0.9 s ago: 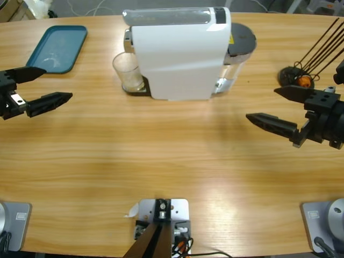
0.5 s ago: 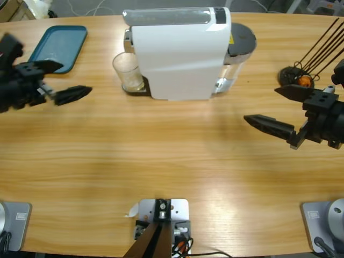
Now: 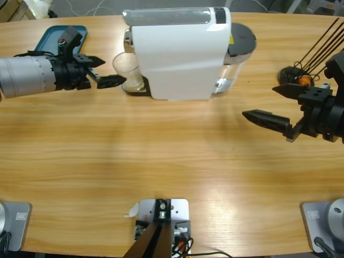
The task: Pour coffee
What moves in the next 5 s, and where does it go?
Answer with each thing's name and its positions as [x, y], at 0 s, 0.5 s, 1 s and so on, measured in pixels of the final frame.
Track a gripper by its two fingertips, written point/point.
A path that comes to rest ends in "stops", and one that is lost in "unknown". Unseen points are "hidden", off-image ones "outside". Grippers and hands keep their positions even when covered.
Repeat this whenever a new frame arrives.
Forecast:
clear glass cup: [128, 72] [129, 72] [130, 65] hidden hidden hidden hidden hidden hidden hidden hidden
robot's left gripper: [98, 60]/[118, 79] [116, 61]/[131, 77] [119, 66]/[124, 71] [133, 75]/[138, 81] outside [102, 8]/[123, 20] [117, 6]/[137, 18] [121, 17]/[141, 32] [124, 14]/[144, 27] [125, 9]/[144, 21] [127, 11]/[146, 22]
robot's right gripper: [259, 119]/[287, 95] [258, 119]/[285, 95] [254, 122]/[281, 99] [254, 122]/[281, 99] [252, 122]/[280, 98] [251, 123]/[278, 100] [248, 124]/[274, 101] [246, 124]/[273, 101] [245, 125]/[271, 102] [244, 125]/[270, 103] [244, 122]/[270, 100]

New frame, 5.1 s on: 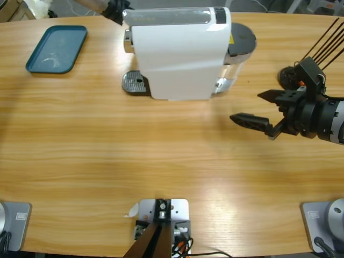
clear glass cup: hidden hidden hidden hidden hidden [107, 34] [79, 44] [51, 50] [51, 47] [47, 47] [47, 47]
robot's left gripper: [127, 12]/[146, 23] [130, 14]/[149, 25] [131, 15]/[150, 26] [133, 17]/[148, 27] [137, 22]/[145, 28] [122, 26]/[130, 31] [70, 30]/[79, 34] [29, 35]/[41, 38] [31, 42]/[55, 46] [17, 34]/[44, 38] outside/[31, 24]
robot's right gripper: [244, 122]/[270, 100] [244, 121]/[270, 100] [244, 121]/[270, 100] [244, 121]/[270, 100] [242, 123]/[267, 102] [241, 124]/[266, 103] [240, 125]/[265, 104] [238, 126]/[262, 104] stops

